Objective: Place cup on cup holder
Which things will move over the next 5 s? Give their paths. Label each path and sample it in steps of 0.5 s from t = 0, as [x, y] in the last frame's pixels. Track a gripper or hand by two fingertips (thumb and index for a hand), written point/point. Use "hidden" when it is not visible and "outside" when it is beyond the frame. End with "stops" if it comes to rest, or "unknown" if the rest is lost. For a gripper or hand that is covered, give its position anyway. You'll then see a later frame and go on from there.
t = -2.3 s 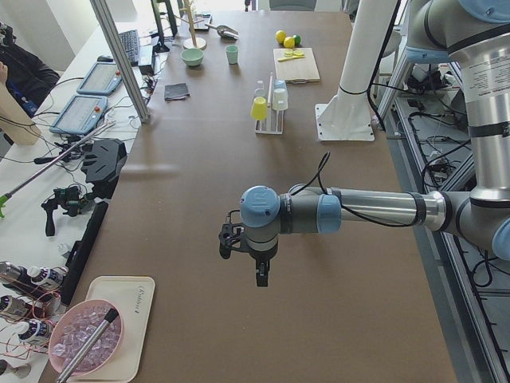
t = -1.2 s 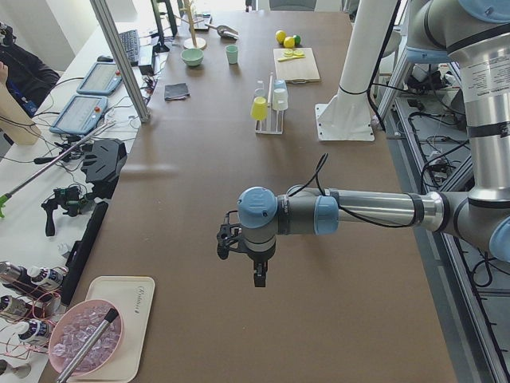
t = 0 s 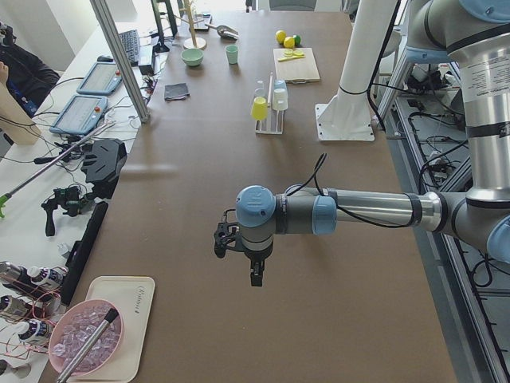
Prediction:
robot's left gripper: [258, 280]/[260, 251] [254, 276]/[257, 247] [242, 258]/[249, 232] [233, 236]/[244, 215] [236, 209]/[250, 195] [251, 193]/[269, 184] [268, 190]/[287, 184] [275, 190]/[296, 184] [286, 197]/[307, 191] [293, 207]/[314, 201] [294, 212]/[314, 206]
robot's right gripper: [250, 13]/[252, 7] [250, 13]/[252, 7] [250, 13]/[252, 7] [250, 13]/[252, 7] [251, 13]/[253, 8] [250, 13]/[252, 7] [245, 12]/[247, 6] [238, 17]/[237, 11] [235, 25]/[233, 18] [233, 34]/[229, 26] [236, 40]/[230, 31]

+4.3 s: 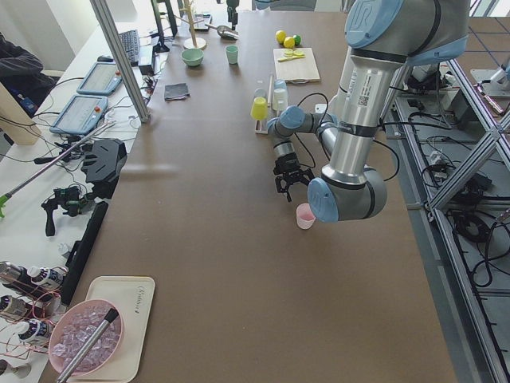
hand on the right: outside outside outside [50, 73]/[57, 74] [57, 75]/[62, 76] [63, 77]/[68, 78] stops
robot's left gripper: [291, 202]/[312, 196] [293, 209]/[314, 203] [294, 217]/[315, 211] [294, 221]/[315, 215] [295, 225]/[316, 219] [296, 227]/[316, 221] stops
robot's right gripper: [235, 30]/[231, 22] [233, 37]/[229, 28] [239, 42]/[230, 34] [244, 44]/[232, 37] [240, 45]/[227, 39] [233, 50]/[220, 45] [235, 54]/[223, 50] [236, 56]/[224, 52] [237, 55]/[224, 51] stops

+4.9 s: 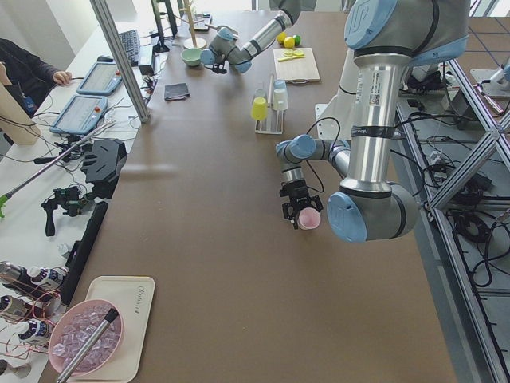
pink cup: [309, 219] [309, 218] [308, 218] [308, 218] [289, 203] [270, 188] [253, 174] [238, 161] [224, 148] [224, 148] [233, 132]
robot's left gripper: [298, 230]/[318, 224] [297, 229]/[317, 224] [298, 230]/[317, 224] [300, 229]/[316, 225] [295, 221]/[311, 217] [266, 205]/[281, 200] [238, 179]/[254, 175] [220, 163]/[236, 161] [210, 155]/[225, 153] [211, 150]/[226, 147] [214, 135]/[230, 134]

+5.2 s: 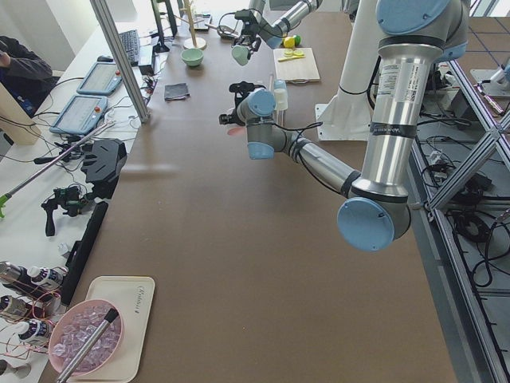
pink cup: [237, 125] hidden hidden hidden [288, 83] [289, 85] [290, 88] [290, 89] [289, 90] stops
green cup: [241, 55] [251, 66] [256, 71] [257, 73] [258, 75] [259, 81] [260, 87] stops
robot's left gripper: [226, 123]/[241, 122] [263, 94]/[279, 94] [277, 85]/[292, 86] [273, 77]/[288, 78] [281, 80]/[295, 83] [282, 83]/[296, 86] [282, 85]/[295, 88] [282, 87]/[296, 91] [281, 88]/[295, 91] stops
robot's right gripper: [248, 59]/[236, 58] [259, 71]/[247, 71] [264, 75]/[251, 75] [265, 77]/[252, 77] [265, 78]/[253, 78] [266, 77]/[252, 77] [266, 75]/[250, 75] [262, 67]/[245, 67] [257, 50]/[243, 51] [244, 37]/[237, 35] [241, 22]/[240, 16]

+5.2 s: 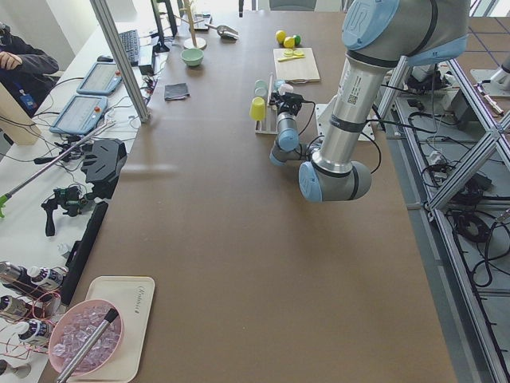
pink cup: [285, 93] [284, 95] [281, 102] [280, 105] [279, 107] stops
hand on the right: [8, 56]/[4, 65] [7, 54]/[2, 62] [9, 53]/[3, 61] [44, 48]/[42, 53] [87, 43]/[90, 44] [127, 37]/[135, 35] [127, 37]/[135, 35] [127, 37]/[135, 35] [114, 29]/[120, 25] [76, 7]/[77, 0] [50, 9]/[46, 1]
robot's left gripper: [278, 89]/[291, 92] [277, 90]/[291, 92] [274, 90]/[292, 94] [269, 86]/[287, 89] [247, 80]/[266, 82] [224, 94]/[243, 95] [206, 126]/[224, 126] [199, 154]/[216, 154] [187, 175]/[204, 172] [198, 208]/[211, 193] [230, 256]/[230, 230]
robot's right gripper: [243, 17]/[243, 10] [246, 10]/[247, 3] [246, 8]/[248, 1] [247, 12]/[249, 5] [247, 11]/[249, 3] stops

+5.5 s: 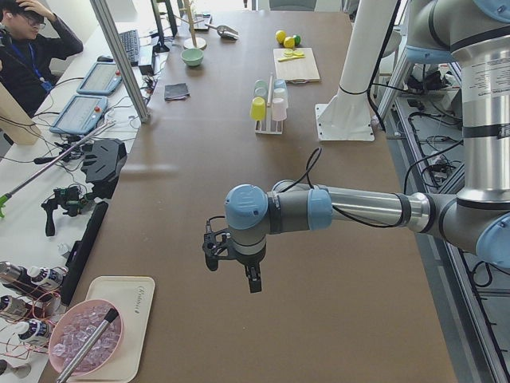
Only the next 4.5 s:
hand on the right: [25, 10]/[17, 2] [30, 10]/[21, 2] [36, 9]/[27, 2] [43, 8]/[34, 2] [49, 7]/[40, 2] [45, 9]/[35, 4] [34, 14]/[21, 6] [33, 12]/[20, 4] stops
robot's left gripper: [253, 284]/[248, 254] [256, 292]/[253, 260] [245, 278]/[245, 246] [239, 272]/[242, 242] [248, 291]/[253, 260] [245, 296]/[250, 264] [244, 295]/[250, 264] [244, 290]/[250, 259] stops

